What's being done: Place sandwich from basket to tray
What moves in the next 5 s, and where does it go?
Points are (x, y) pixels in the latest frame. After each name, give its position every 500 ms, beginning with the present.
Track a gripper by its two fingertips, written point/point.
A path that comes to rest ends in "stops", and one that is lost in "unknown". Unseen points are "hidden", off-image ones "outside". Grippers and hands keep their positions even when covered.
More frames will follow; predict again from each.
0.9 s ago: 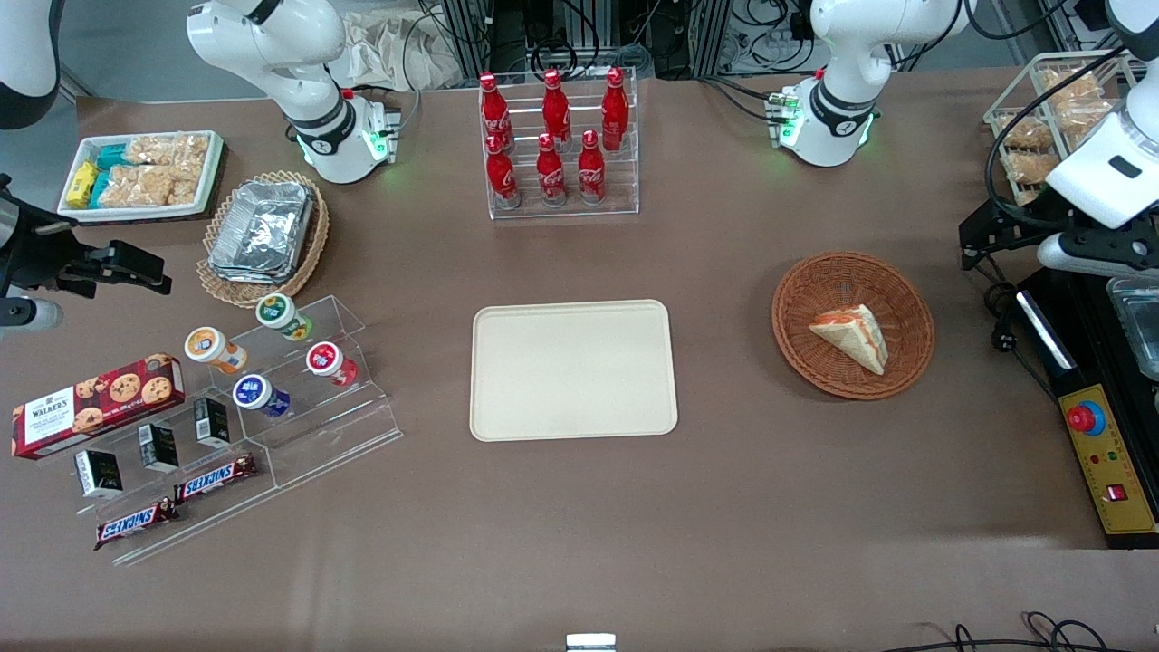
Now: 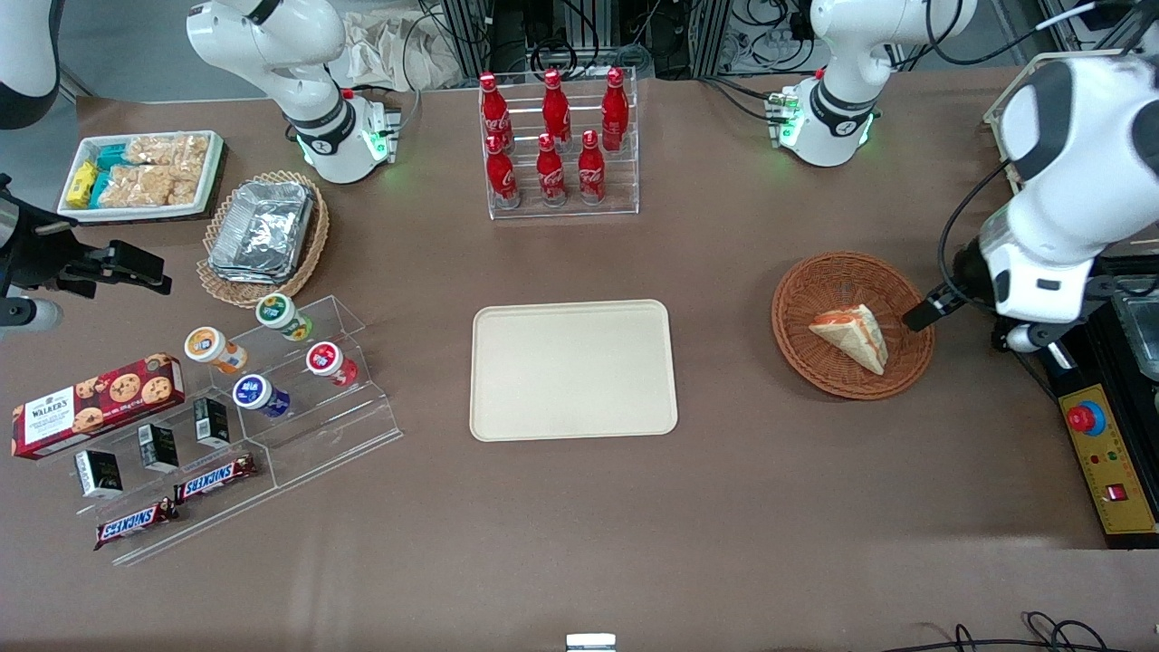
triangular sandwich: (853, 335) (853, 335) (853, 335) (853, 336) (852, 329) (852, 313) (775, 316) (671, 341) (649, 359) (639, 368) (639, 368)
gripper: (912, 324)/(958, 290) (878, 335)/(906, 294) (861, 353)/(882, 311) (848, 351)/(868, 312) (860, 339)/(869, 324) (888, 306)/(898, 298) (764, 279)/(778, 275) (668, 313)/(680, 313) (646, 342)/(657, 342) (637, 350)/(648, 350) (623, 363)/(669, 360)

